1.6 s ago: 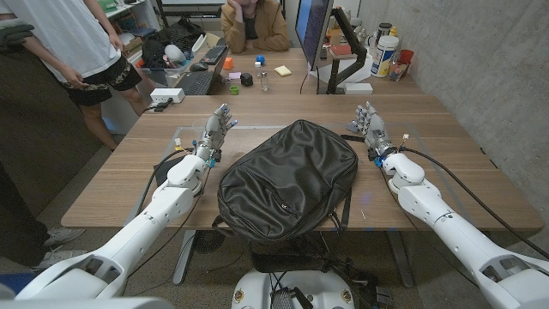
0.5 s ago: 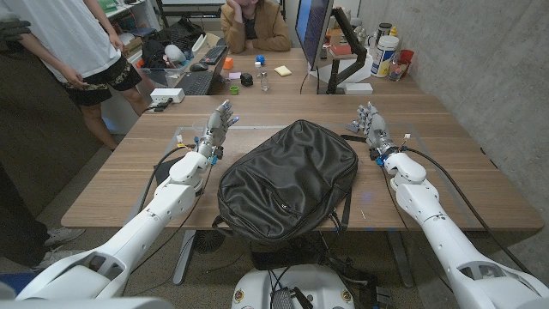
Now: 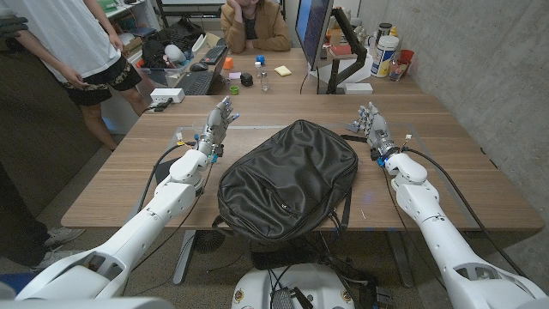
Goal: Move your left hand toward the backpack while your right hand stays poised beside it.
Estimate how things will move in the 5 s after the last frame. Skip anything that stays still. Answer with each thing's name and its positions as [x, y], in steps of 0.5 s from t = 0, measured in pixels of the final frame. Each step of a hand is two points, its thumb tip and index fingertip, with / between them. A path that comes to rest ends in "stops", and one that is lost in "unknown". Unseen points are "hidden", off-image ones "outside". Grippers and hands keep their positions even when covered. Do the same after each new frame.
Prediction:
left robot hand: [238, 116]/[228, 98] [239, 112]/[230, 93] [240, 108]/[231, 89] [242, 104]/[233, 84] [244, 99]/[236, 80] [247, 96]/[240, 76] [250, 92]/[243, 71] [254, 88]/[247, 66] [258, 85]/[253, 63] [262, 82]/[258, 59] [267, 79]/[264, 56]

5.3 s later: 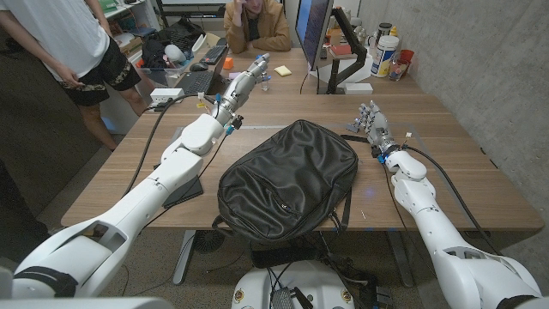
left robot hand: [269, 78]/[268, 55] [274, 76]/[274, 53] [279, 73]/[281, 50] [282, 72]/[286, 49] [287, 70]/[292, 48] [291, 67]/[298, 48] [296, 67]/[303, 48] [300, 67]/[308, 48] [303, 67]/[311, 51] [307, 70]/[313, 54] [309, 74]/[317, 58]

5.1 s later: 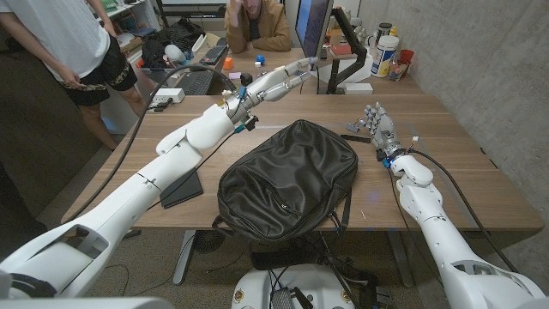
left robot hand: [310, 75]/[317, 59] [313, 79]/[320, 64] [314, 84]/[321, 69] [314, 89]/[321, 73] [313, 94]/[320, 77] [312, 97]/[320, 82] [311, 100]/[319, 85] [311, 103]/[319, 88] [311, 106]/[319, 91] [310, 110]/[319, 95] [309, 114]/[318, 99]

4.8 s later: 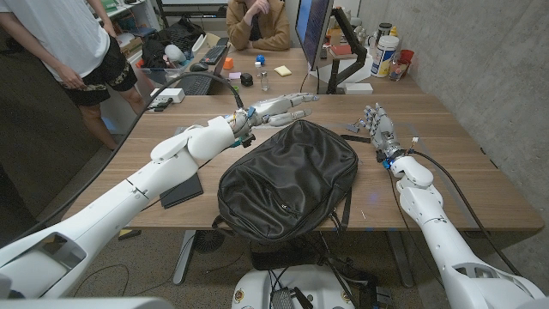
left robot hand: [310, 112]/[318, 98] [309, 116]/[317, 102] [309, 119]/[317, 105] [309, 122]/[317, 108] [310, 124]/[317, 110] [310, 126]/[317, 112] [309, 128]/[316, 114] [309, 129]/[315, 116] [309, 132]/[315, 119] [309, 134]/[315, 121] [309, 136]/[315, 124]

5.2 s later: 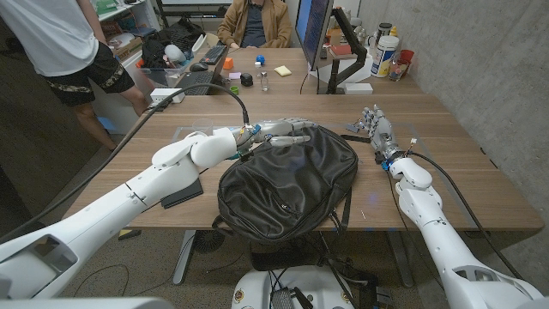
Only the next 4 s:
left robot hand: [310, 138]/[317, 125] [309, 140]/[317, 127] [308, 142]/[316, 128] [307, 143]/[315, 129] [306, 145]/[314, 130] [305, 146]/[314, 132] [304, 148]/[313, 133] stops

